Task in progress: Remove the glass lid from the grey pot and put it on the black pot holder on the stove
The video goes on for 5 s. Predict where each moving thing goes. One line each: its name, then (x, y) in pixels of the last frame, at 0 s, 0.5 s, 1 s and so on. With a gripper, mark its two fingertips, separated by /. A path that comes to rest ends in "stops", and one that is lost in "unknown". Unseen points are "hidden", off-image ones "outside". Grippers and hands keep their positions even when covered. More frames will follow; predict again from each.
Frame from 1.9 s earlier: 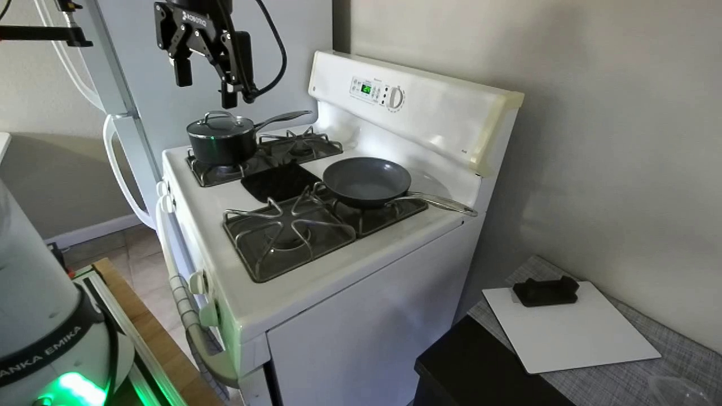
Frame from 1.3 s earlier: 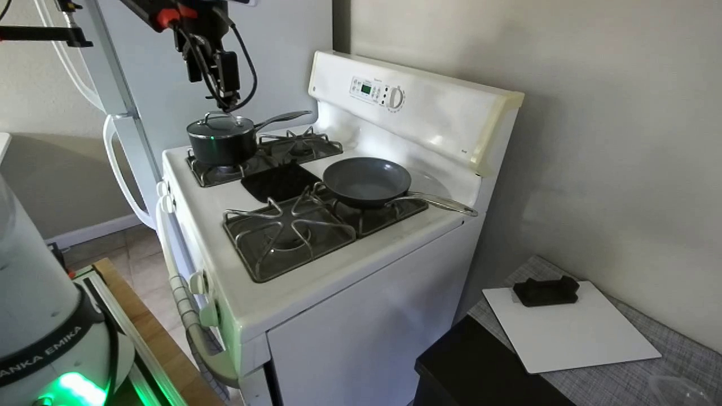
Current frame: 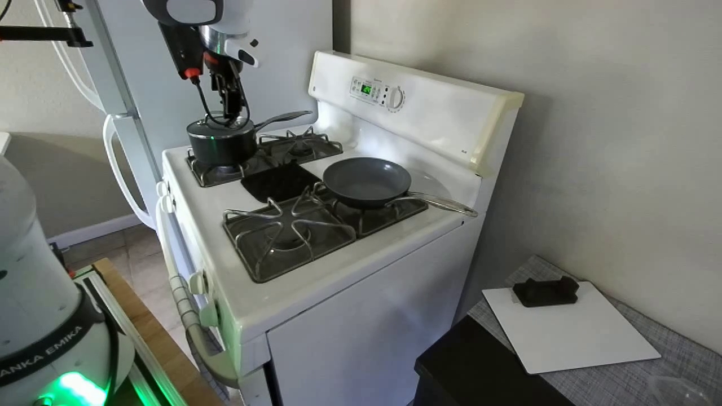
gripper: (229, 117)/(217, 92) (222, 117)/(211, 90) (216, 122)/(209, 94) (221, 123)/(216, 94) (223, 123)/(217, 95) (224, 122)/(218, 96) (223, 120)/(221, 111) stops

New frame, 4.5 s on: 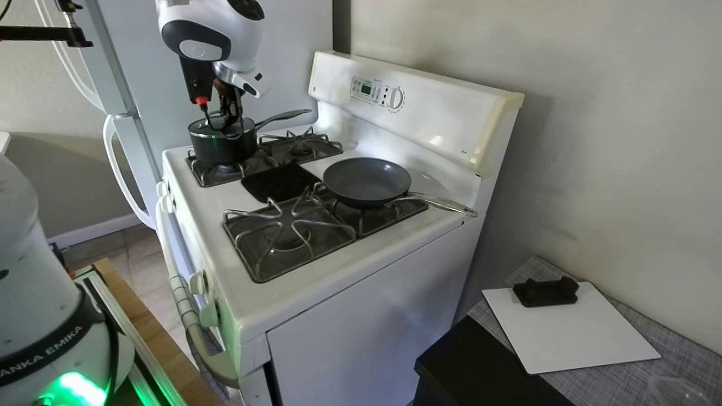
glass lid: (221, 124) (222, 122) (223, 117) (226, 106) (237, 105) (256, 121) (264, 141) (264, 152) (270, 161) (278, 171) (279, 178)
gripper: (224, 116)/(224, 116) (224, 113)/(224, 113) (225, 110)/(225, 110) (229, 94)/(229, 94) (236, 91)/(235, 91) (262, 110)/(262, 110) (267, 129)/(267, 129) (266, 142)/(266, 142) (274, 153)/(274, 153) (282, 159)/(282, 159) (280, 166)/(280, 166)

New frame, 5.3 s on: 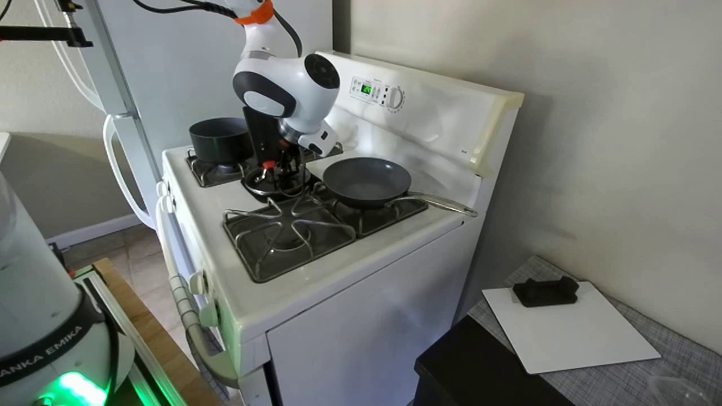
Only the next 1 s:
gripper: (279, 167)/(279, 167) (283, 172)/(277, 154) (290, 162)/(274, 136)

